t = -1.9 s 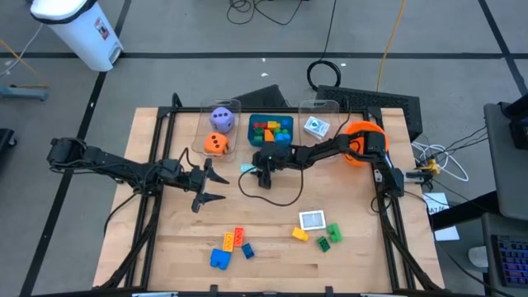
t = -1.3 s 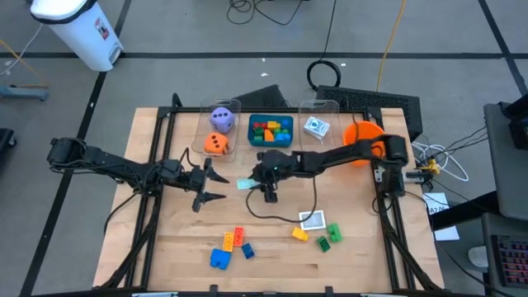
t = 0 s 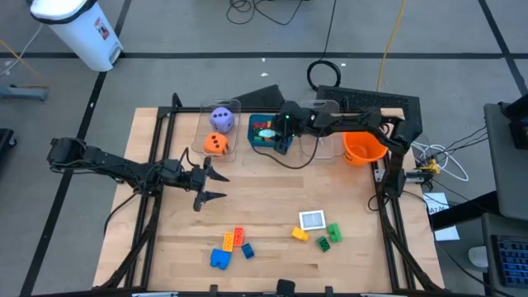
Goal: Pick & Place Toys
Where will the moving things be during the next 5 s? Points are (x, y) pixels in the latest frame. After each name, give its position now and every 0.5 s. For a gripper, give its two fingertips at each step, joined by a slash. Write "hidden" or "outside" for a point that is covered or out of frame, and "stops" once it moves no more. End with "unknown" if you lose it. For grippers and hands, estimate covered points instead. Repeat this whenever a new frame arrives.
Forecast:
robot's left gripper: (229, 181)/(227, 195) (229, 181)/(227, 195) (229, 181)/(227, 195) (229, 183)/(226, 196) (228, 192)/(223, 206) stops
robot's right gripper: (269, 137)/(271, 131) (269, 138)/(271, 131) (265, 140)/(268, 130) (275, 188)/(274, 177) (291, 225)/(289, 213) (302, 226)/(304, 212) (309, 229)/(310, 211) (313, 230)/(314, 212) (315, 226)/(315, 210) (307, 219)/(307, 203) (299, 200)/(298, 183)

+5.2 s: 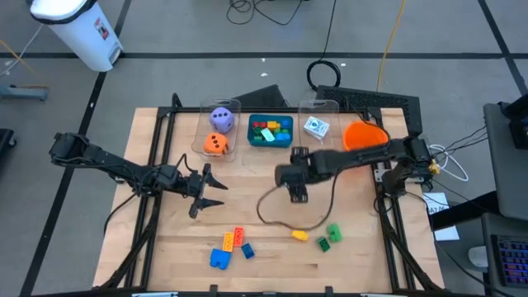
robot's left gripper: (228, 189)/(224, 203) (228, 190)/(224, 204) (228, 190)/(224, 204) (228, 190)/(224, 204) (228, 190)/(224, 204) (228, 190)/(224, 204) (228, 190)/(224, 204) (228, 190)/(224, 204) (228, 190)/(224, 204) (226, 199)/(220, 213) (225, 200)/(221, 214)
robot's right gripper: (294, 183)/(294, 166) (308, 132)/(315, 117) (313, 117)/(323, 106) (311, 127)/(321, 118) (310, 127)/(320, 117) (310, 127)/(320, 117) (313, 126)/(325, 113) (298, 141)/(307, 129) (278, 205)/(273, 182) (284, 226)/(284, 203) (288, 241)/(290, 220)

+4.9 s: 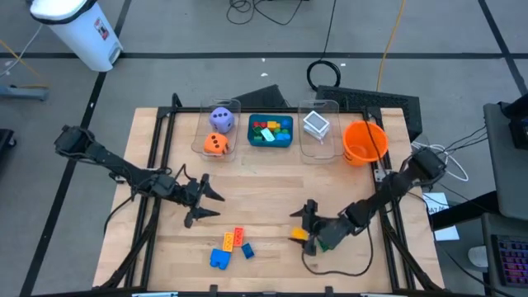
yellow brick: (300, 234) (299, 234) (300, 230) (300, 221) (296, 207) (283, 178) (274, 140) (273, 133) stops
robot's left gripper: (225, 201)/(220, 215) (225, 198)/(221, 213) (226, 195)/(222, 210) (226, 195)/(223, 209) (226, 195)/(223, 209) (226, 192)/(223, 207) stops
robot's right gripper: (288, 238)/(290, 216) (293, 240)/(297, 220) (298, 233)/(301, 218) (298, 227)/(300, 219) (292, 215)/(294, 207) (276, 186)/(277, 179) (270, 139)/(272, 133) (268, 135)/(270, 130) (270, 137)/(273, 131) (269, 136)/(274, 126) (265, 157)/(267, 142)

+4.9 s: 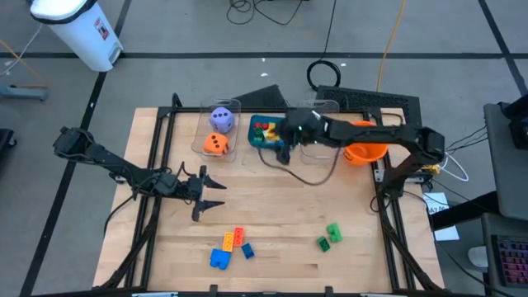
long orange-yellow brick: (229, 242) (229, 242) (229, 242) (229, 242) (229, 240) (227, 219) (226, 213) stops
large blue brick: (220, 259) (220, 259) (220, 259) (220, 259) (220, 257) (220, 237) hidden hidden hidden hidden hidden
robot's left gripper: (227, 188)/(225, 203) (225, 201)/(221, 215) (233, 246)/(225, 262) (233, 263)/(228, 279) (227, 254)/(224, 269) (222, 232)/(222, 247) (219, 223)/(219, 238) (218, 218)/(218, 232) (217, 217)/(217, 232) stops
robot's right gripper: (265, 144)/(269, 131) (272, 208)/(270, 192) (279, 219)/(278, 203) (283, 228)/(281, 212) (286, 231)/(285, 215) stops

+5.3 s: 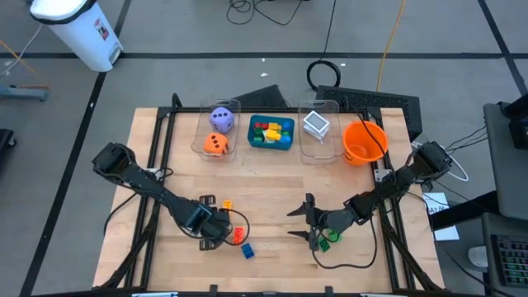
long orange-yellow brick: (227, 210) (227, 210) (227, 210) (239, 190) (251, 170) (257, 161) (258, 159) hidden hidden hidden (263, 123)
robot's left gripper: (216, 218)/(216, 227) (216, 219)/(216, 227) (217, 214)/(217, 223) (239, 190)/(239, 192) (241, 171)/(241, 176) (256, 153)/(256, 170) (255, 153)/(252, 170) (253, 156)/(252, 165) (251, 141)/(251, 148) (255, 116)/(256, 123) (261, 121)/(261, 127)
robot's right gripper: (287, 233)/(287, 217) (287, 233)/(287, 217) (287, 233)/(287, 217) (287, 234)/(287, 218) (289, 233)/(289, 218) (287, 223)/(287, 207) (289, 215)/(290, 200) (289, 215)/(288, 200) (288, 214)/(288, 200) (286, 210)/(286, 196) (286, 210)/(286, 195)

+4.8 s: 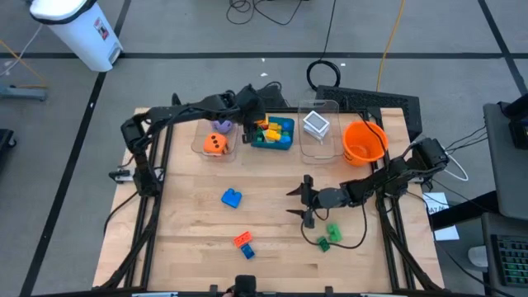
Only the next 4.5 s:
robot's left gripper: (257, 117)/(258, 124) (260, 119)/(261, 126) (258, 114)/(261, 126) (253, 106)/(256, 119) (242, 151)/(242, 166) (230, 175)/(229, 189) (236, 188)/(233, 202) (237, 194)/(233, 207) (235, 192)/(231, 205) (234, 194)/(232, 202)

